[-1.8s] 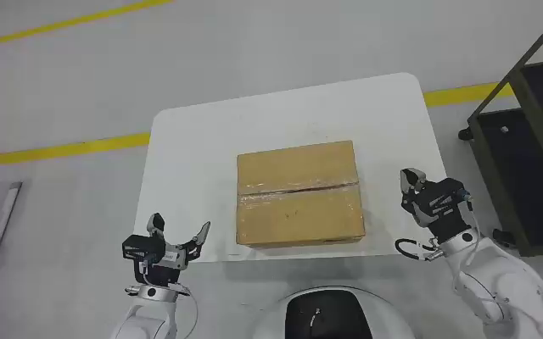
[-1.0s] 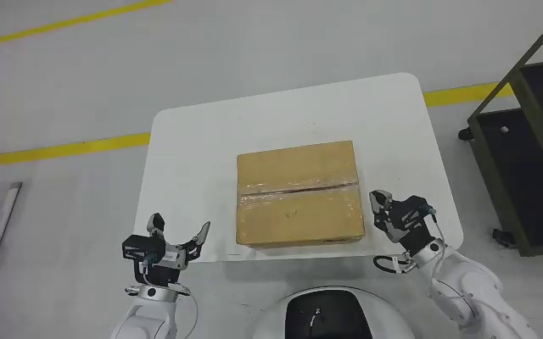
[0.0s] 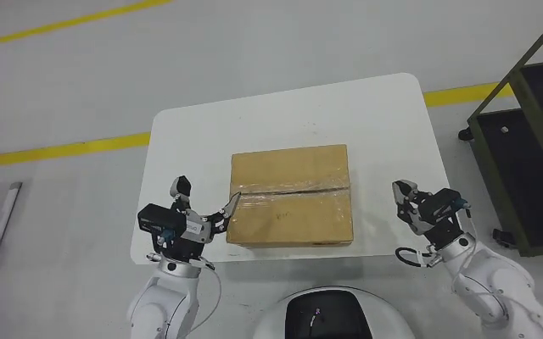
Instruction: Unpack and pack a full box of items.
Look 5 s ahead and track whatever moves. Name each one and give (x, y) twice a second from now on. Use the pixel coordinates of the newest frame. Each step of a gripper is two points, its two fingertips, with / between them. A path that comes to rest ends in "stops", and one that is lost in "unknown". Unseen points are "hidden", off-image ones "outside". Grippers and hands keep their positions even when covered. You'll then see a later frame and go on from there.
clear packing tape strip: (289, 188) (289, 188) (289, 188) (289, 188) (289, 188) (289, 188) (289, 188) (289, 188) (287, 188) (272, 187) (251, 185)
robot's left gripper: (179, 178)/(242, 195) (210, 170)/(273, 197) (266, 161)/(321, 205) (313, 166)/(360, 214) (319, 167)/(365, 214) (323, 167)/(361, 210) (331, 171)/(354, 198) (330, 172)/(351, 196) (334, 178)/(335, 178) (304, 168)/(305, 168) (251, 161)/(251, 161)
robot's right gripper: (392, 182)/(393, 182) (395, 185)/(395, 185) (392, 185)/(392, 185) (396, 185)/(396, 184) (398, 188)/(398, 188) (403, 190)/(404, 189) (402, 190)/(403, 189) (404, 189)/(404, 189) (405, 184)/(405, 184) (392, 174)/(392, 173) (349, 187)/(350, 187)

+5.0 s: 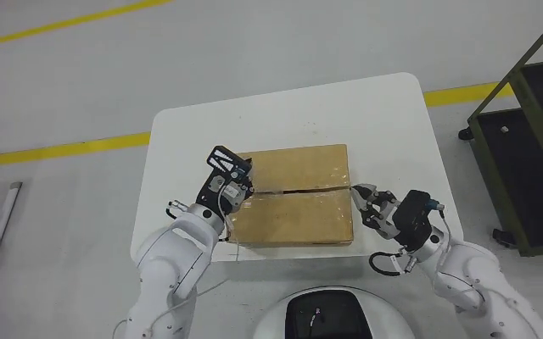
clear packing tape strip: (251, 185) (225, 180) (200, 177) (182, 178) (152, 179) (178, 182) (202, 184) hidden hidden (212, 192) (212, 192)
robot's left gripper: (251, 161)/(251, 161) (205, 158)/(206, 159) (154, 155)/(155, 155) (138, 157)/(139, 157) (124, 161)/(125, 162) (92, 162)/(129, 171) (92, 151)/(159, 172) (250, 150)/(296, 190) (288, 164)/(320, 212) (279, 156)/(306, 204) (273, 155)/(294, 198)
robot's right gripper: (349, 187)/(350, 187) (341, 184)/(342, 184) (339, 185)/(339, 185) (340, 185)/(340, 185) (339, 185)/(340, 184) (339, 183)/(340, 183) (348, 178)/(349, 178) (393, 170)/(393, 170) (399, 179)/(400, 179) stops

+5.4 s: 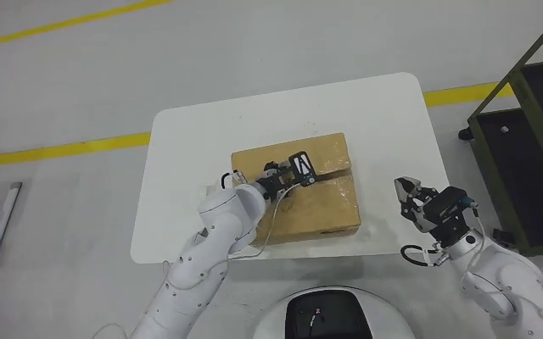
brown cardboard box: (294, 191) (300, 190) (304, 192) (302, 184) (301, 179) stops
robot's left gripper: (289, 165)/(293, 174) (295, 165)/(298, 173) (298, 144)/(306, 170) (296, 79)/(307, 136) (295, 66)/(306, 121) (300, 66)/(311, 120) (283, 90)/(317, 140) (229, 137)/(280, 177) (226, 143)/(276, 185) stops
robot's right gripper: (394, 179)/(395, 179) (396, 178)/(396, 178) (381, 186)/(382, 186) (383, 183)/(384, 183) (388, 178)/(389, 178) (392, 174)/(393, 174) (417, 156)/(417, 156) (410, 167)/(410, 167) (402, 171)/(402, 170) (363, 171)/(363, 171) (357, 191)/(367, 149)

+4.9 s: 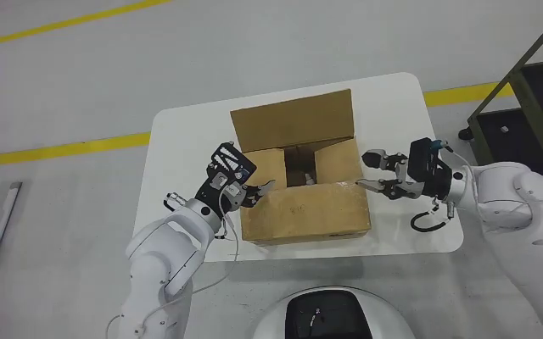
robot's left gripper: (226, 143)/(276, 185) (226, 143)/(276, 185) (186, 149)/(244, 176) (177, 152)/(235, 175) (177, 152)/(235, 175) (177, 152)/(235, 175) (177, 152)/(235, 175) (177, 154)/(235, 175) (189, 147)/(245, 175) (209, 157)/(259, 197) (217, 163)/(264, 207)
robot's right gripper: (356, 186)/(364, 153) (357, 200)/(367, 145) (356, 212)/(357, 165) (355, 204)/(358, 163) (355, 195)/(359, 168) (354, 195)/(354, 176) (346, 206)/(347, 189) (342, 203)/(342, 203) (343, 208)/(343, 207) (342, 207)/(342, 206) (345, 228)/(343, 192)

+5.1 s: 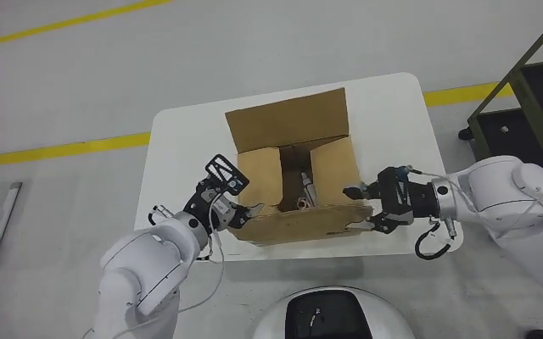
brown cardboard box: (295, 175) (295, 175) (295, 175) (298, 184) (299, 186) (299, 186) (290, 189) (284, 190) (284, 190) (283, 191) (280, 192)
clear packing tape strip: hidden hidden hidden (227, 192) (227, 192) hidden hidden hidden (217, 193) (216, 193) (212, 191)
white tube: (311, 191) (311, 191) (311, 191) (311, 191) (311, 191) (311, 191) (303, 192) (298, 193) stops
coiled white cable: (303, 205) (303, 205) (303, 205) (303, 205) (303, 205) (303, 205) (296, 207) (291, 208) stops
robot's left gripper: (218, 165)/(264, 209) (217, 169)/(264, 215) (216, 176)/(263, 224) (198, 163)/(250, 205) (196, 164)/(249, 204) (198, 164)/(251, 204) (216, 166)/(266, 209) (227, 168)/(276, 211) (244, 178)/(284, 221) (242, 181)/(270, 212) (251, 191)/(251, 191)
robot's right gripper: (348, 232)/(345, 187) (373, 212)/(369, 152) (340, 188)/(340, 185) (326, 233)/(326, 233) (324, 250)/(324, 249) (377, 164)/(377, 164) (349, 194)/(349, 194) (352, 181)/(352, 181) (360, 167)/(360, 167) (342, 177)/(343, 177) (322, 188)/(322, 187)

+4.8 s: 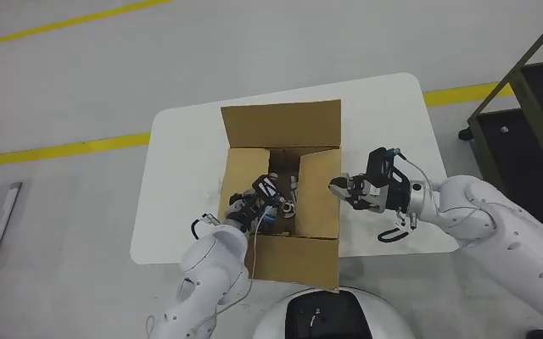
brown cardboard box: (281, 192) (284, 190) (297, 186) (299, 186) (295, 186) stops
clear bottle with blue label: (268, 203) (272, 201) (284, 199) stops
white tube: (295, 194) (298, 192) (309, 190) stops
coiled white cable: (288, 208) (291, 206) (300, 204) stops
robot's left gripper: (251, 191)/(256, 197) (247, 185)/(247, 186) (246, 176)/(246, 177) (227, 175)/(247, 182) (170, 157)/(229, 180) (149, 167)/(206, 190) (156, 178)/(209, 200) (156, 161)/(215, 183) (221, 155)/(277, 190) (237, 164)/(288, 205) (178, 162)/(231, 188)
robot's right gripper: (328, 186)/(328, 186) (329, 177)/(329, 177) (347, 171)/(347, 171) (333, 192)/(333, 192) (330, 194)/(330, 194) (327, 196)/(327, 196) (327, 197)/(327, 197) (352, 166)/(352, 166) (380, 164)/(380, 163) (375, 165)/(375, 165) (330, 193)/(330, 192)

